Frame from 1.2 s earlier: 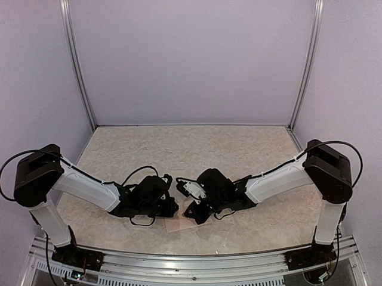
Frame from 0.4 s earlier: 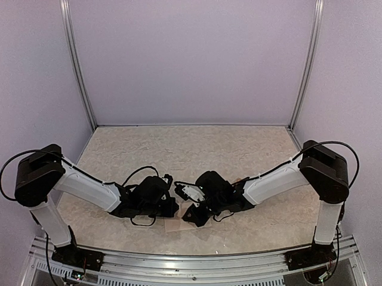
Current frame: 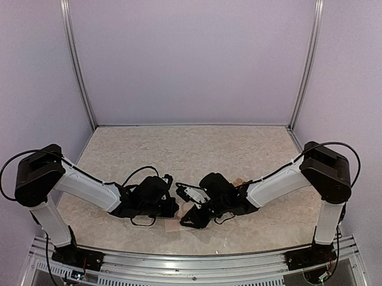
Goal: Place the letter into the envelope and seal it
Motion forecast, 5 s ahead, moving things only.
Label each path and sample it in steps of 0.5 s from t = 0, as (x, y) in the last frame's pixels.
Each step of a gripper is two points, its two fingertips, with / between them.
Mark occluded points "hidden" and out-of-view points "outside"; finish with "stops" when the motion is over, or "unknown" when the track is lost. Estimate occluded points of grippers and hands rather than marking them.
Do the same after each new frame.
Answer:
robot's left gripper: (176, 208)/(178, 208) (176, 209)/(178, 209) (176, 210)/(178, 210) (176, 211)/(178, 211) (179, 213)/(181, 213) (182, 214)/(183, 214) stops
robot's right gripper: (181, 224)/(185, 219) (186, 216)/(188, 215) (183, 216)/(183, 216) (183, 221)/(183, 221) (182, 221)/(182, 221) (182, 223)/(182, 223) (184, 228)/(184, 228) (185, 216)/(185, 216) (186, 219)/(186, 219) (186, 219)/(186, 219) (190, 220)/(190, 220)

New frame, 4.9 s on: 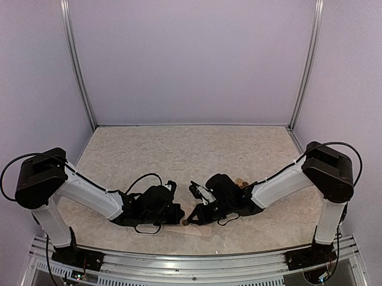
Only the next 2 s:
robot's left gripper: (182, 214)/(183, 214) (170, 211)/(182, 211) (135, 165)/(155, 160) (79, 162)/(95, 152) (68, 161)/(87, 153)
robot's right gripper: (189, 220)/(189, 220) (195, 218)/(199, 217) (207, 176)/(225, 174) (274, 151)/(292, 154) (287, 154)/(306, 155)

